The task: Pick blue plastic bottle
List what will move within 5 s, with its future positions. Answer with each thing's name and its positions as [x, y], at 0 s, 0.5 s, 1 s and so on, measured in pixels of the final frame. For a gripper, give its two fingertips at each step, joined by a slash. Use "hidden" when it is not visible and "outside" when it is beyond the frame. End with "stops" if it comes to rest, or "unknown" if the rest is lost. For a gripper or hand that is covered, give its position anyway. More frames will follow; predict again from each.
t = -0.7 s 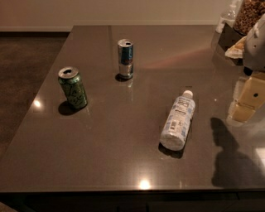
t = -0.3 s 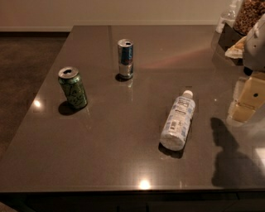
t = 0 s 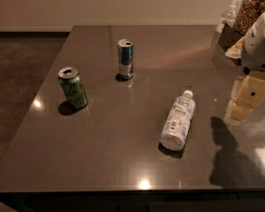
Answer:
clear plastic bottle with blue label: [178, 122] [178, 122] [178, 122] [178, 122] [178, 122] [178, 122] [178, 122] [178, 123] [177, 125] [172, 117] [166, 105]
robot gripper: [231, 123]/[239, 81] [213, 121]/[227, 83] [195, 118]/[221, 82] [176, 114]/[218, 79] [163, 113]/[219, 86] [155, 115]/[220, 97] [151, 118]/[216, 108] [155, 119]/[202, 112] [161, 120]/[188, 113] [152, 113]/[178, 103] [145, 101]/[171, 90]

